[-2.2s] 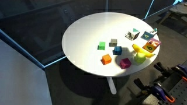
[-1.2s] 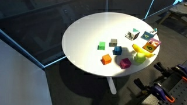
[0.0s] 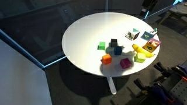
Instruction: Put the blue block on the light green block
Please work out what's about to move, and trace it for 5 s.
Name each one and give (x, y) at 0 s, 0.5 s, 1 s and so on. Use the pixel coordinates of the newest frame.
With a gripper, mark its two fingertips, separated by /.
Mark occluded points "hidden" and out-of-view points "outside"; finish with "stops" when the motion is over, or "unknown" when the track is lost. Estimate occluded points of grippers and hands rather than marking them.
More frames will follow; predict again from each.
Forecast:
gripper: (150, 12)/(142, 17) (144, 24)/(137, 31) (139, 32)/(132, 39) (137, 33)/(130, 40) (136, 34)/(129, 40) (132, 40)/(125, 46) (128, 43)/(120, 49) (125, 45)/(116, 49) (123, 46)/(114, 50) (122, 47)/(113, 50) (122, 46)/(113, 50)

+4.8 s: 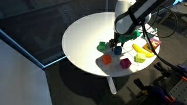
blue block: (118, 50) (118, 50) (118, 51) (118, 51) (118, 51) (118, 51) (118, 51) (118, 51) (121, 49) (127, 48) (132, 48)
gripper: (122, 46)/(113, 50) (122, 46)/(113, 50) (124, 46)/(115, 49) (124, 45)/(115, 49) (124, 46)/(115, 50) (124, 47)/(114, 51) (122, 49)/(115, 51) (121, 49)/(116, 51) (124, 47)/(118, 50) (128, 44)/(123, 48) (135, 44)/(131, 48)

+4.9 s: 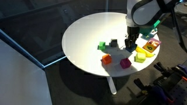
blue block: (131, 48) (135, 49) (139, 50) (141, 51) (140, 51) (139, 49) (139, 50) (140, 52) (141, 53) (142, 53) (145, 52)
gripper: (134, 44)/(129, 48) (141, 45)/(137, 49) (144, 47)/(141, 52) (143, 48)/(140, 52) (143, 47)/(140, 52) (141, 45)/(137, 49) (141, 47)/(138, 51) (143, 49)/(140, 53) (143, 49)/(140, 54) (144, 50)/(141, 54) (147, 48)/(144, 52)

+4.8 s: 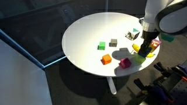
gripper: (147, 49)/(143, 53) (148, 48)/(144, 52) (147, 49)/(141, 53) (146, 49)/(140, 52) (146, 51)/(140, 53) (146, 52)/(139, 54) (146, 52)/(139, 54) (146, 52)/(139, 54) (146, 52)/(139, 54) (147, 51)/(140, 53) (148, 52)/(140, 53)

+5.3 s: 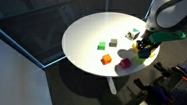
gripper: (148, 53)/(141, 53) (148, 53)/(140, 54) (149, 53)/(141, 53) (149, 53)/(141, 54) (151, 53)/(139, 53) (153, 53)/(139, 53) (157, 51)/(143, 52) (155, 43)/(143, 46) (158, 40)/(146, 44) (174, 37)/(161, 42) (186, 28)/(173, 33)

